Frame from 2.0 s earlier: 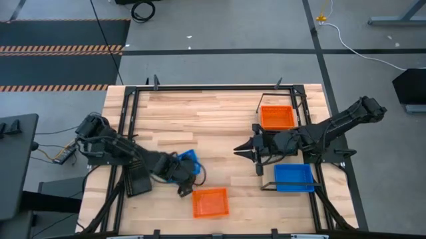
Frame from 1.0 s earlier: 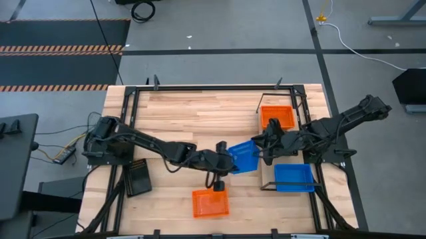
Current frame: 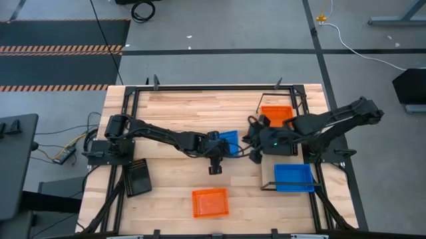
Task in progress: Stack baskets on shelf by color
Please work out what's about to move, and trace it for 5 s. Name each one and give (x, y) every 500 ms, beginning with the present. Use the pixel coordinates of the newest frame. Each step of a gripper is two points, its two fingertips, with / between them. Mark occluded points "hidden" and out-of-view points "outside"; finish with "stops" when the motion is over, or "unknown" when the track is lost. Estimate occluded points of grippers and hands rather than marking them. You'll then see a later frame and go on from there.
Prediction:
robot's left gripper: (224, 155)/(224, 156) (224, 155)/(224, 162) (216, 141)/(217, 147) (218, 144)/(219, 150) (222, 147)/(223, 153) (229, 156)/(230, 163) (219, 158)/(220, 164) (199, 152)/(201, 157) (196, 154)/(199, 159) stops
robot's right gripper: (242, 140)/(243, 138) (242, 138)/(243, 136) (237, 159)/(239, 150) (233, 164)/(234, 156) (226, 160)/(227, 151) (226, 160)/(227, 151) (225, 167)/(225, 159) (218, 181)/(215, 172) (215, 190)/(210, 180) (216, 197)/(209, 188) (217, 200)/(210, 191)

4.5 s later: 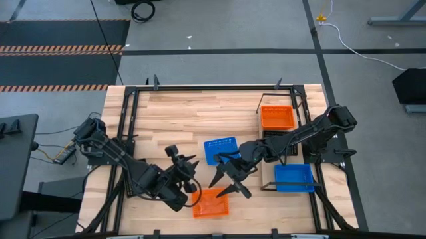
robot's left gripper: (196, 155)/(199, 160) (196, 157)/(199, 163) (197, 158)/(200, 163) (198, 158)/(200, 163) (198, 158)/(201, 164) (199, 162)/(202, 168) (199, 163)/(201, 168) (195, 168)/(197, 174) (209, 184)/(210, 190) (229, 194)/(228, 201) (238, 205)/(236, 213)
robot's right gripper: (216, 197)/(209, 188) (217, 200)/(210, 191) (216, 199)/(209, 190) (204, 179)/(202, 168) (204, 179)/(202, 168) (206, 181)/(203, 171) (211, 193)/(206, 183) (216, 195)/(212, 185) (216, 182)/(215, 173) (229, 182)/(229, 174) (228, 183)/(228, 174)

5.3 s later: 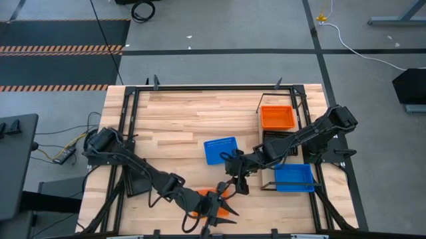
robot's left gripper: (239, 213)/(237, 220) (242, 220)/(240, 227) (224, 189)/(222, 195) (201, 155)/(199, 161) (199, 143)/(198, 148) (199, 136)/(199, 140) (199, 133)/(198, 138) (199, 135)/(197, 140) (199, 133)/(198, 138) stops
robot's right gripper: (227, 183)/(227, 174) (227, 182)/(227, 173) (228, 183)/(227, 174) (224, 175)/(224, 165) (221, 172)/(222, 164) (222, 172)/(222, 163) (206, 180)/(203, 170) (211, 170)/(211, 161) (222, 166)/(222, 158) (224, 167)/(225, 161) (225, 166)/(225, 165)

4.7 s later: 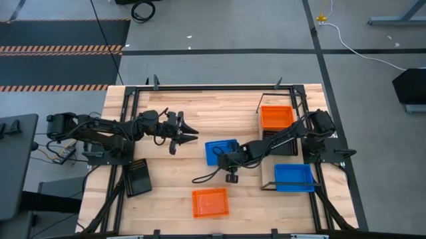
blue plastic basket: (222, 152) (227, 150) (233, 156) (250, 160) (267, 162) (289, 166) (298, 165) (302, 164) (301, 165) (298, 171) (300, 171)
robot's right gripper: (224, 166)/(224, 163) (229, 164)/(229, 164) (235, 168)/(235, 167) (254, 174)/(254, 174) (268, 177)/(268, 177) (290, 185)/(290, 184) (299, 178)/(299, 177) (301, 181)/(301, 180) (301, 178)/(301, 178) (300, 186)/(300, 186) (299, 186)/(299, 184)

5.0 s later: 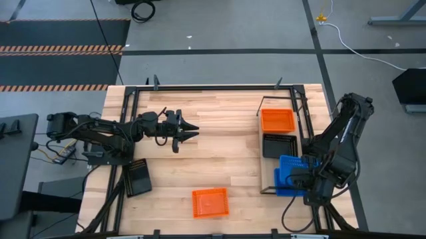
blue plastic basket: (300, 171) (299, 172) (298, 175) (296, 179) (295, 182) stops
robot's right gripper: (299, 186)/(299, 184) (304, 180)/(304, 177) (300, 179)/(300, 177) (300, 184)/(300, 182) (300, 171)/(300, 169) (300, 172)/(300, 167) (298, 179)/(299, 173) (295, 181)/(296, 175) (291, 176)/(292, 170) (287, 171)/(288, 164) (286, 172)/(287, 166)

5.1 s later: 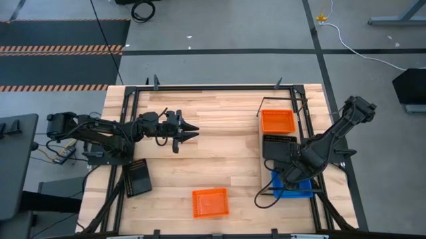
blue plastic basket: (293, 183) (292, 182) (283, 172) stops
blue plastic basket: (292, 183) (292, 182) (283, 173) stops
robot's left gripper: (199, 129)/(199, 134) (199, 129)/(199, 134) (199, 129)/(199, 134) (199, 129)/(199, 134) (200, 135)/(200, 140) (194, 148)/(195, 153) (192, 155)/(193, 160) (189, 159)/(190, 164) (188, 163)/(189, 169) (187, 165)/(189, 170) (186, 167)/(188, 172)
robot's right gripper: (285, 171)/(285, 164) (285, 169)/(285, 163) (282, 163)/(282, 157) (279, 164)/(280, 158) (254, 167)/(256, 160) (242, 194)/(241, 188) (228, 207)/(225, 200) (222, 216)/(220, 209) (221, 219)/(220, 212) (219, 218)/(218, 211) (221, 213)/(220, 206)

